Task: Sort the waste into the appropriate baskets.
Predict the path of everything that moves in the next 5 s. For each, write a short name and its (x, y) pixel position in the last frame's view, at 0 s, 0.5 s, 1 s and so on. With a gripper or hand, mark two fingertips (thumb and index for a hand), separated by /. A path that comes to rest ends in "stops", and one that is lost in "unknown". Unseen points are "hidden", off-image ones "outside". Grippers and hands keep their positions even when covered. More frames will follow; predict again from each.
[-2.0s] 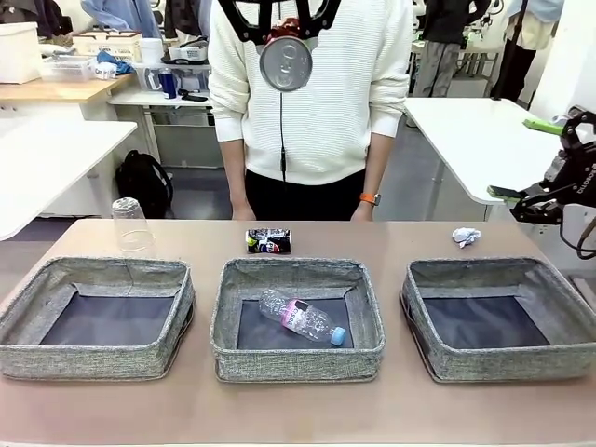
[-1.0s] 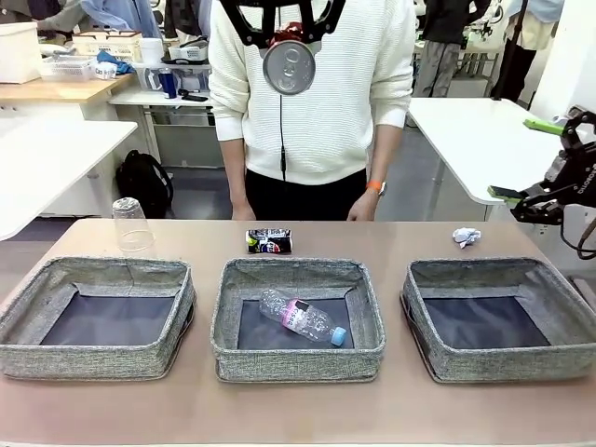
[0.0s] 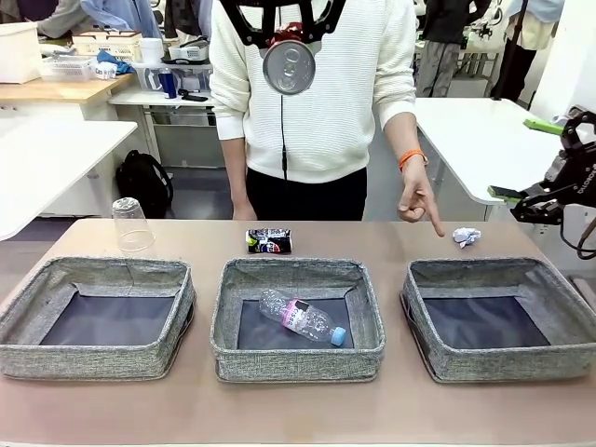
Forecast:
crushed red can: (289, 60) (289, 60) (341, 125) (406, 206) (446, 265) (451, 290) (456, 315) (467, 317) (477, 320) stops
hand on the left: (254, 229)/(248, 241) (254, 229)/(248, 241) (254, 229)/(247, 241) (253, 229)/(246, 241) (252, 229)/(246, 241) (252, 229)/(246, 241) (252, 229)/(246, 241) (251, 229)/(245, 241) (250, 228)/(243, 240) (242, 225)/(235, 239) (233, 225)/(226, 239)
hand on the right: (402, 209)/(442, 236) (405, 209)/(445, 236) (405, 209)/(445, 236) (405, 209)/(445, 236) (405, 210)/(446, 236) (406, 211)/(447, 236) (407, 211)/(448, 237) (407, 211)/(447, 234) (408, 211)/(445, 232) (361, 194)/(359, 205) (339, 218)/(344, 231)
robot's left gripper: (307, 79)/(283, 82) (308, 79)/(284, 82) (363, 134)/(342, 139) (441, 209)/(422, 214) (467, 267)/(449, 270) (481, 259)/(452, 263) (492, 256)/(440, 262) (495, 251)/(439, 258) (497, 241)/(439, 249) (445, 148)/(382, 170) (294, 97)/(243, 146)
robot's right gripper: (493, 188)/(525, 125) (493, 188)/(525, 125) (585, 211)/outside outside outside outside outside outside outside (570, 228)/(586, 167) (495, 215)/(499, 151)

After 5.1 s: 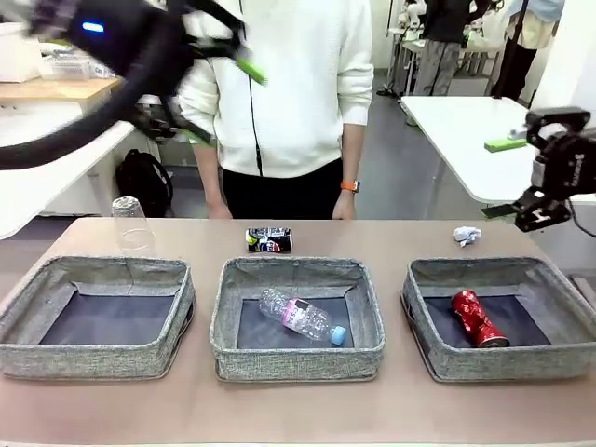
hand on the left: (231, 225)/(224, 238) (235, 225)/(228, 238) (240, 225)/(232, 238) (244, 224)/(237, 238) (247, 221)/(239, 231) (224, 200)/(215, 206) (195, 183)/(170, 192) (191, 184)/(155, 195) stops
hand on the right: (334, 223)/(341, 237) (337, 223)/(344, 237) (340, 224)/(347, 238) (343, 224)/(350, 238) (347, 224)/(354, 238) (348, 224)/(355, 238) (350, 224)/(356, 238) stops
robot's left gripper: (261, 84)/(215, 140) (84, 128)/(77, 191) (95, 125)/(103, 186) (87, 128)/(92, 189) (86, 129)/(91, 190) (86, 130)/(91, 190) (86, 130)/(91, 190) (86, 130)/(91, 190) (71, 124)/(71, 169) (29, 131)/(19, 150) (30, 160)/(25, 167)
robot's right gripper: (484, 214)/(487, 150) (485, 169)/(497, 95) (494, 153)/(509, 76) stops

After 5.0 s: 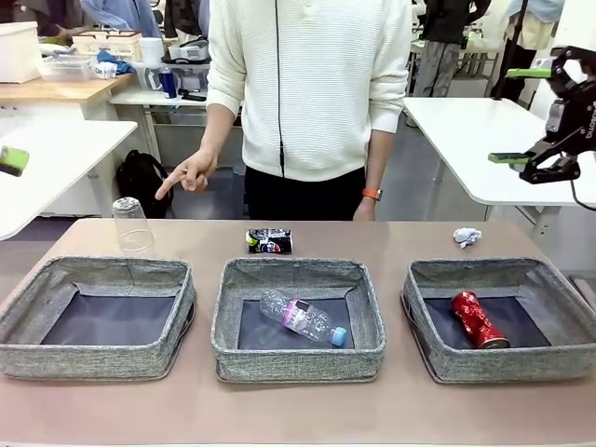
robot's left gripper: (30, 160)/(25, 167) (29, 177)/(33, 168) (27, 175)/(31, 165) (38, 194)/(56, 176) (55, 210)/(73, 194) (90, 211)/(102, 199) (102, 215)/(113, 204) (117, 228)/(126, 216) (127, 232)/(139, 219) (135, 242)/(150, 229) (136, 243)/(150, 232)

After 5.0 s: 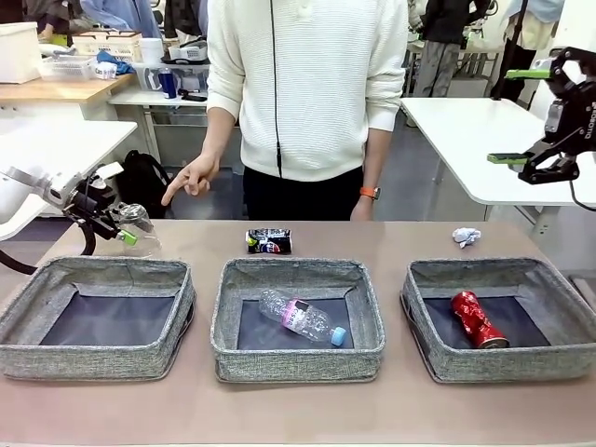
clear plastic cup: (139, 231) (138, 228) (138, 224) (138, 221) (96, 174) (60, 169) (48, 190) (101, 177) (158, 167) (195, 171) (218, 191)
hand on the left: (194, 192)/(163, 205) (195, 192)/(164, 205) (196, 193)/(166, 205) (197, 194)/(168, 206) (214, 207)/(199, 218) (227, 224)/(219, 237) (224, 227)/(218, 239) (231, 226)/(223, 239) (240, 225)/(232, 238) (252, 224)/(243, 238) (260, 224)/(252, 238)
hand on the right: (350, 223)/(357, 237) (350, 223)/(356, 237) (350, 223)/(356, 237) (349, 223)/(356, 237) (341, 223)/(348, 237) (334, 223)/(340, 237) (331, 223)/(337, 237) (336, 223)/(343, 237) (344, 224)/(350, 238) (354, 225)/(360, 239) (363, 226)/(369, 240)
robot's left gripper: (136, 243)/(150, 232) (142, 240)/(150, 233) (143, 235)/(149, 230) (138, 228)/(144, 223) (95, 172)/(100, 167) (70, 180)/(69, 182) (63, 190)/(60, 192) (84, 182)/(81, 186) (174, 167)/(164, 177) (220, 166)/(204, 173) (234, 193)/(217, 196)

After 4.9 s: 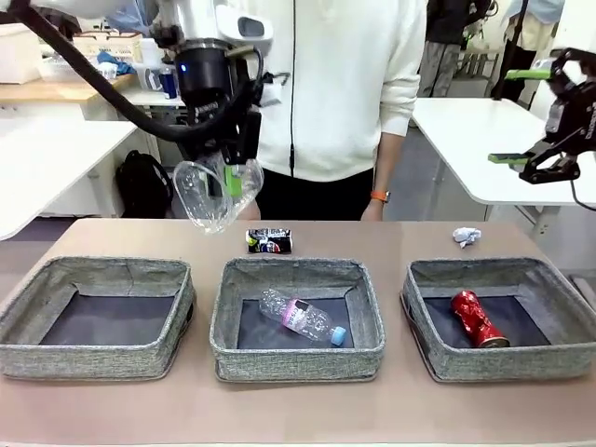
clear plastic cup: (217, 192) (250, 183) (324, 170) (332, 126) (288, 106) (273, 119) stops
hand on the left: (260, 224)/(251, 238) (257, 224)/(249, 238) (249, 224)/(241, 238) (248, 224)/(240, 238) (249, 224)/(241, 238) (249, 224)/(241, 238) (250, 224)/(242, 237) (262, 216)/(255, 226) (299, 198)/(295, 211) (306, 207)/(288, 227) (307, 206)/(289, 224)
hand on the right: (361, 225)/(368, 239) (361, 226)/(367, 240) (351, 225)/(358, 239) stops
robot's left gripper: (234, 197)/(218, 200) (264, 169)/(246, 177) (345, 162)/(321, 174) (347, 115)/(322, 128) (293, 111)/(265, 118) (288, 119)/(260, 124) stops

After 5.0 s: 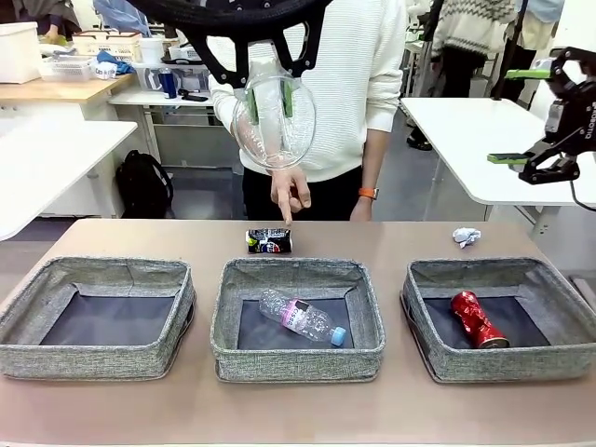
clear plastic cup: (274, 116) (264, 175) (254, 234) (255, 256) (253, 318) stops
plastic bottle with blue cap: (302, 318) (302, 318) (302, 318) (302, 318) (312, 312) (321, 311) stops
hand on the left: (307, 206)/(289, 224) (307, 206)/(288, 225) (306, 207)/(286, 226) (306, 207)/(288, 227) (308, 209)/(290, 228) (299, 208)/(283, 226) (266, 210)/(266, 220) (233, 222)/(228, 234) (229, 226)/(222, 239) (236, 226)/(229, 239) (245, 224)/(237, 239)
hand on the right: (350, 223)/(357, 237) (351, 224)/(357, 238) (351, 224)/(357, 238) (351, 224)/(358, 238) (351, 224)/(358, 238) (347, 224)/(353, 238) (335, 224)/(341, 238) (328, 223)/(335, 237) (328, 223)/(334, 237) (335, 223)/(342, 237) (357, 214)/(362, 226)
robot's left gripper: (289, 118)/(260, 123) (274, 176)/(252, 179) (257, 245)/(239, 247) (267, 248)/(241, 252) (274, 244)/(238, 250) (282, 237)/(233, 247) (255, 200)/(203, 212) (76, 137)/(76, 170) (18, 127)/(47, 173) (29, 127)/(49, 169) (26, 127)/(47, 170)

